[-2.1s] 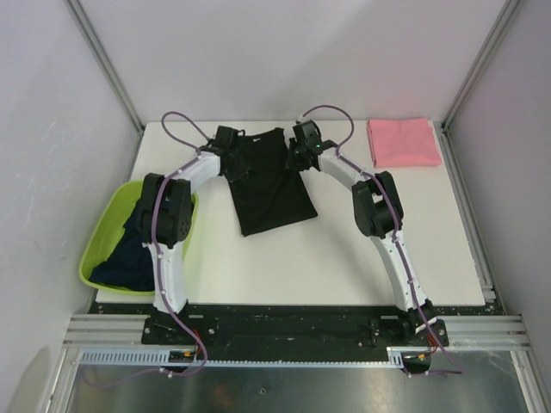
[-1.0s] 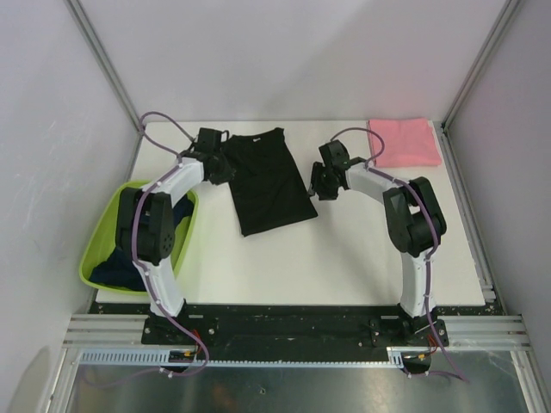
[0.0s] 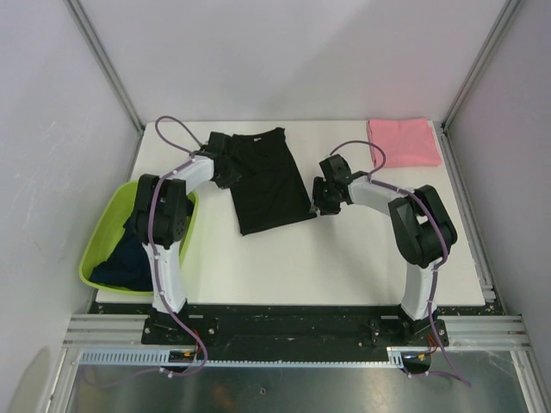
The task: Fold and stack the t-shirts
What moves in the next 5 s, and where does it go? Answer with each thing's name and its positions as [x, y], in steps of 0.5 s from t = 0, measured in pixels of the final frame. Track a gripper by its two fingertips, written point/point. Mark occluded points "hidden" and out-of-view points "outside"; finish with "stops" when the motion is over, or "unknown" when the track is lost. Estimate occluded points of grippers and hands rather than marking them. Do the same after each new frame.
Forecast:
black t-shirt: [267, 182] [267, 182] [268, 183] [267, 186] [269, 190] [269, 190] [270, 191] [272, 200] [274, 213] [277, 216] [279, 208]
robot's left gripper: [234, 185]/[235, 185] [232, 183]/[233, 183] [230, 183]/[236, 179] [223, 215]/[229, 212] [228, 238]/[234, 235] [229, 241]/[234, 238] [230, 239]/[234, 237] [236, 242]/[236, 242] [233, 253]/[233, 253] [229, 250]/[229, 250] [238, 190]/[238, 190]
robot's right gripper: [310, 212]/[320, 214] [314, 216]/[314, 216] [313, 221]/[313, 221] [309, 230]/[309, 230] [306, 237]/[306, 237] [306, 238]/[306, 238] [308, 239]/[308, 239] [312, 243]/[312, 243] [314, 258]/[314, 258] [319, 256]/[319, 256] [326, 196]/[326, 196]

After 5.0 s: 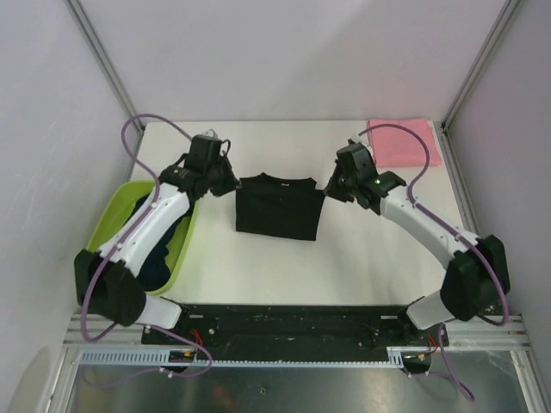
black t-shirt: [279, 207] [277, 196] [276, 191] stops
robot's left gripper: [239, 185]/[239, 185] [241, 170]/[241, 170] [244, 163]/[244, 163] [239, 158]/[247, 154] [265, 197]/[265, 196] [271, 206]/[272, 206] [267, 203]/[272, 201] [232, 212]/[242, 206] [230, 222]/[241, 216] [235, 220]/[244, 214] [234, 217]/[243, 211]
robot's right gripper: [326, 192]/[326, 192] [319, 166]/[319, 166] [317, 165]/[317, 165] [317, 151]/[329, 156] [305, 192]/[312, 195] [309, 190]/[316, 193] [310, 179]/[323, 182] [306, 177]/[320, 180] [304, 179]/[314, 181] stops

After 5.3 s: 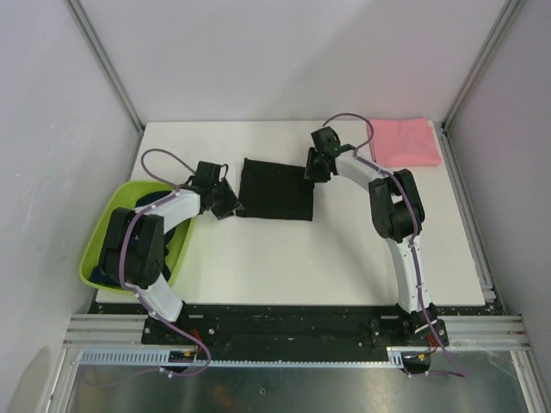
black t-shirt: [276, 190] [277, 190] [280, 190] [288, 189] [302, 185] [318, 179] [345, 161] [368, 143] [384, 133] [393, 130] [397, 131]
robot's left gripper: [234, 213]/[242, 208] [237, 216]/[243, 212] [249, 210]/[249, 210] [252, 203]/[252, 203] [266, 198]/[266, 198] [293, 187]/[293, 187] [317, 174]/[317, 174] [345, 157]/[345, 157] [358, 152]/[358, 152] [369, 149]/[369, 149] [368, 147]/[368, 147]
robot's right gripper: [306, 180]/[312, 182] [306, 181]/[312, 182] [313, 181]/[313, 181] [317, 180]/[317, 180] [322, 171]/[322, 171] [335, 161]/[335, 161] [355, 146]/[355, 146] [384, 122]/[384, 122] [410, 116]/[410, 116] [423, 110]/[423, 110] [427, 115]/[427, 115]

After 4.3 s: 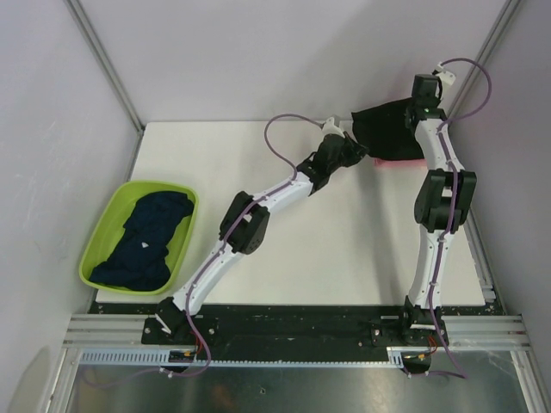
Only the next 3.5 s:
black t-shirt: [391, 130] [396, 130] [398, 132] [399, 136] [399, 140] stops
robot's left gripper: [367, 150]/[367, 150] [369, 146]/[369, 146] [368, 154]/[368, 154] [369, 155]/[369, 155] [365, 160]/[371, 155] [350, 159]/[360, 148] [309, 161]/[328, 150] [258, 189]/[284, 183]
robot's right gripper: [419, 112]/[419, 112] [426, 113]/[426, 113] [430, 113]/[430, 113] [431, 118]/[431, 118] [426, 117]/[435, 122] [426, 109]/[446, 122] [385, 108]/[408, 120] [338, 165]/[362, 177]

